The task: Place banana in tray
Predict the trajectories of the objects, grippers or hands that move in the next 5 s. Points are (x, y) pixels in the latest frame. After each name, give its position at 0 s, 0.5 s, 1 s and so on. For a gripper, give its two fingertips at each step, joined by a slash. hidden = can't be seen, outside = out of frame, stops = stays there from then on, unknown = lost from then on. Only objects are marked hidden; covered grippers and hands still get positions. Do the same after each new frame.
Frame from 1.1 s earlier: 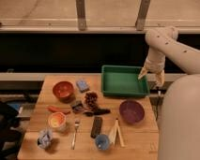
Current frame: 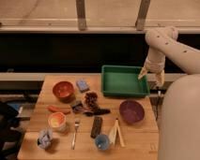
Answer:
robot's right gripper: (142, 79)/(163, 86) (142, 79)/(163, 86) (142, 79)/(163, 86) (135, 81)/(156, 87) (120, 88)/(141, 92) (115, 98)/(136, 101) (115, 103)/(136, 105) (113, 108)/(135, 110) (111, 118)/(133, 120) (110, 125)/(131, 129) (112, 130)/(133, 135)

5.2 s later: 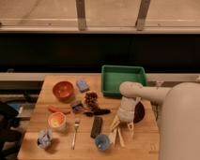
wooden tongs: (117, 134) (118, 135) (118, 131) (121, 114) (124, 97) (126, 79) (127, 79) (128, 77) (126, 78) (121, 81) (120, 81)
robot's right gripper: (113, 130)/(133, 136) (119, 132)/(127, 135) (122, 129)/(123, 129) (123, 111)/(124, 111) (126, 89)/(128, 89) (130, 78)/(132, 79) (131, 78)/(132, 79) (135, 75)/(136, 75) (130, 76)/(132, 76) (124, 80)/(127, 81) (117, 77)/(129, 84)

